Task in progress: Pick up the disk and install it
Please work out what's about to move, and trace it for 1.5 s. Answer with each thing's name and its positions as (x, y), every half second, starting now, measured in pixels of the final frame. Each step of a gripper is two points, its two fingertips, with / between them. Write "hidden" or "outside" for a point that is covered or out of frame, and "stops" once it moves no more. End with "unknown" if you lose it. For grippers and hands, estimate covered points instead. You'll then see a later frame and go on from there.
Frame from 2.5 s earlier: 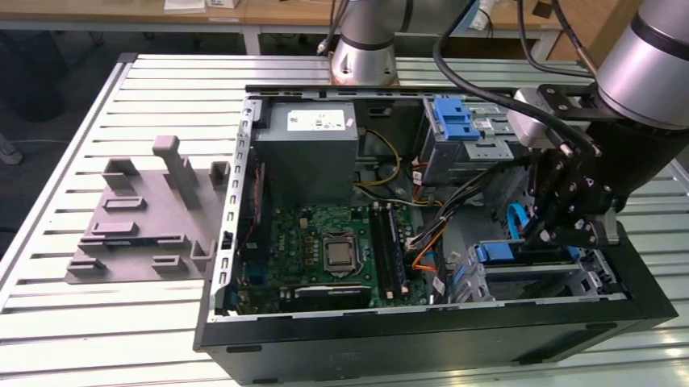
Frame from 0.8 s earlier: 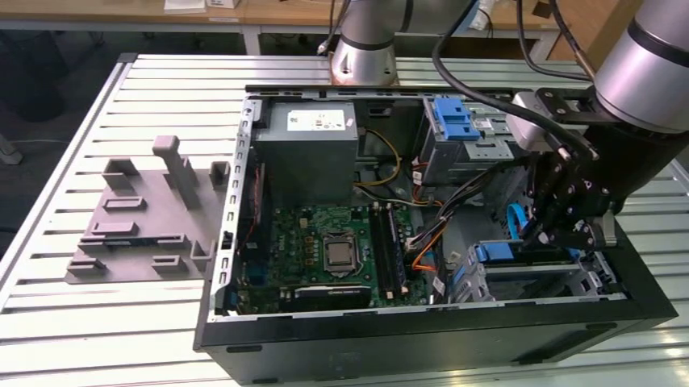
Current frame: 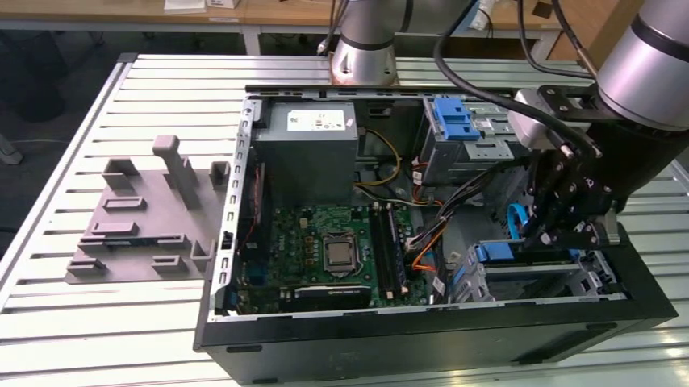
robot gripper: (527, 252)/(522, 241) (531, 248)/(525, 237) (534, 244)/(528, 234) (537, 240)/(531, 230)

